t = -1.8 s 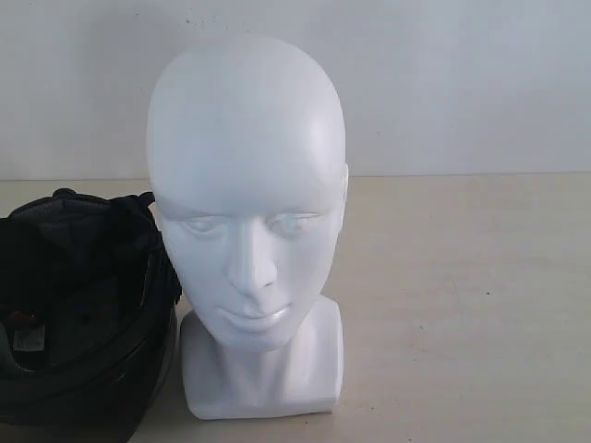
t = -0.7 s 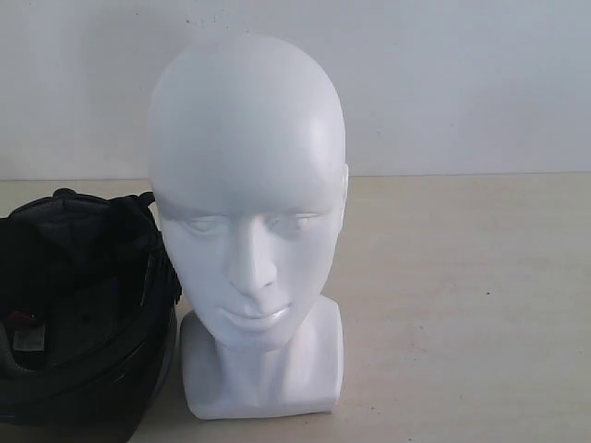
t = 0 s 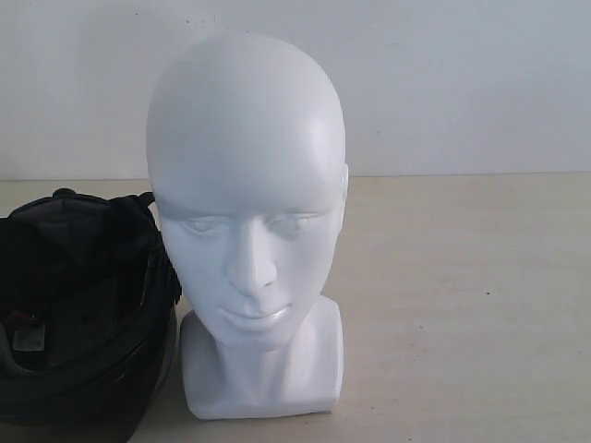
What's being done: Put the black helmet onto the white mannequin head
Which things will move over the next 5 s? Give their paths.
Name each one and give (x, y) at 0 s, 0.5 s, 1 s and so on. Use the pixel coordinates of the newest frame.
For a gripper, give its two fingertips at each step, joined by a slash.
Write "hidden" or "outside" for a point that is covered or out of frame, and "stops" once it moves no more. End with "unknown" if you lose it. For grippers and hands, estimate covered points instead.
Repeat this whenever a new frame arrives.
black helmet with visor: (70, 316) (70, 316) (70, 316) (70, 316) (69, 315) (54, 314) (48, 314) (48, 315) (49, 310) (35, 302) (11, 281)
left gripper: outside (97, 245)/(78, 281) (143, 247)/(125, 286) (154, 259)/(135, 296) (164, 266)/(147, 303) (171, 268)/(153, 312) (173, 271)/(156, 311) (177, 273)/(165, 317) (181, 278)/(174, 317) (159, 262)/(146, 295) (103, 229)/(90, 265)

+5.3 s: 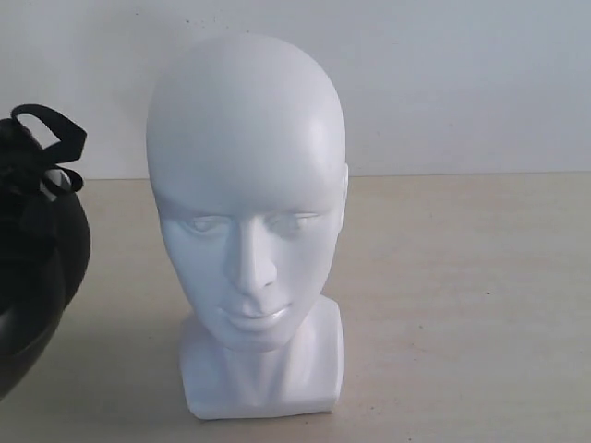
black helmet with visor: (0, 257) (0, 212) hidden hidden hidden hidden hidden hidden hidden hidden hidden

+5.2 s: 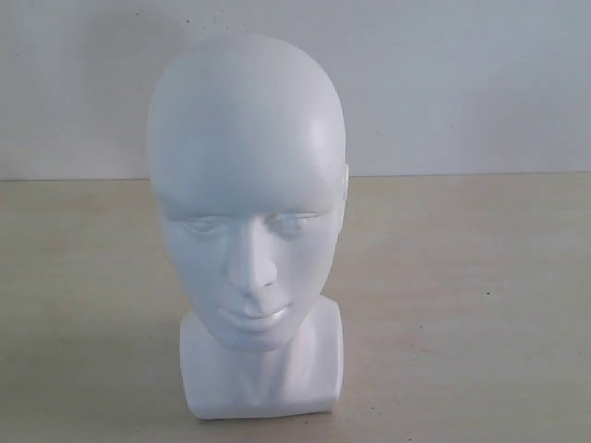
black helmet with visor: hidden hidden hidden hidden hidden hidden hidden hidden hidden (37, 0) (59, 0)

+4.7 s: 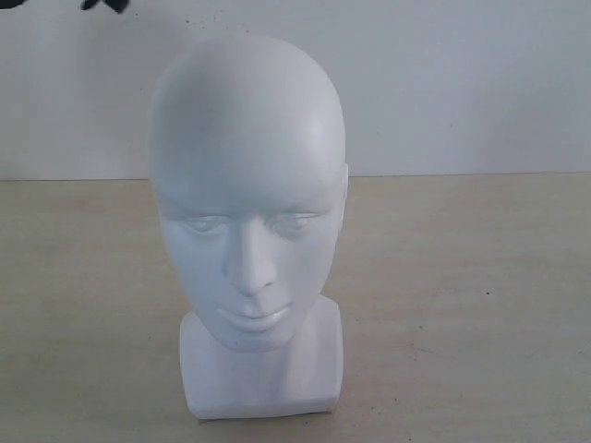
black helmet with visor: (37, 0) (74, 0) (106, 0) (189, 0) (194, 0) (185, 0) (194, 0) (240, 0) (231, 0) (205, 0) (203, 0)
left gripper: outside outside outside outside (60, 0)/(83, 0) outside outside outside outside (46, 0)/(74, 0) (51, 0)/(83, 0)

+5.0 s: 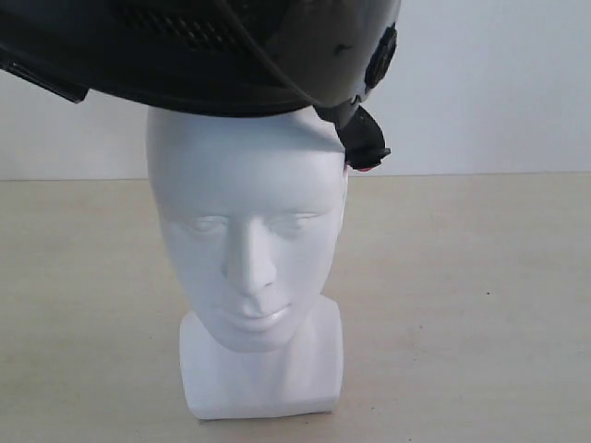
black helmet with visor: (203, 0) (198, 0) (208, 33) (217, 71) (222, 118) (226, 132) (232, 134) stops
left gripper: (51, 0)/(83, 0) (46, 0)/(83, 28) (51, 0)/(92, 60) (61, 22)/(102, 101) (72, 81)/(102, 155) (68, 101)/(100, 179) (45, 121)/(100, 200) (47, 196)/(100, 271) (7, 212)/(0, 309) outside outside

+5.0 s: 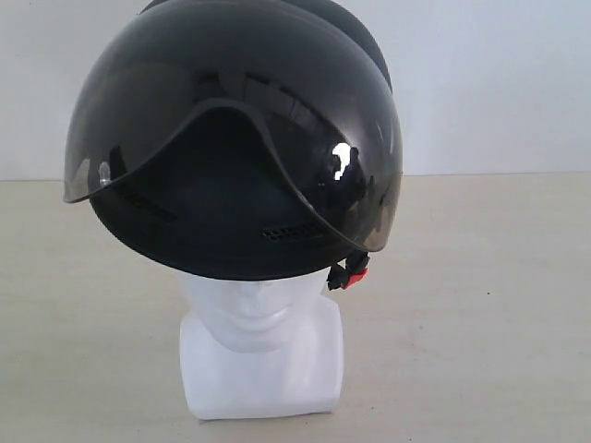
black helmet with visor: (234, 135) (234, 135) (234, 135) (234, 135) (236, 135) (235, 140) (229, 140) (220, 140) (218, 138) (227, 139) (233, 140)
left gripper: outside outside outside (9, 46)/(9, 68) (63, 113)/(62, 132) (100, 134)/(96, 152) (100, 105)/(95, 124) (97, 85)/(91, 105) (98, 73)/(93, 95) (99, 59)/(94, 82) (94, 41)/(91, 64)
right gripper: outside (566, 251)/(571, 274) (436, 197)/(438, 213) (400, 165)/(402, 182) (380, 153)/(382, 172) (371, 131)/(375, 151) (368, 160)/(372, 180) (366, 184)/(370, 203) (373, 197)/(376, 215) (394, 190)/(397, 207) (413, 180)/(416, 197)

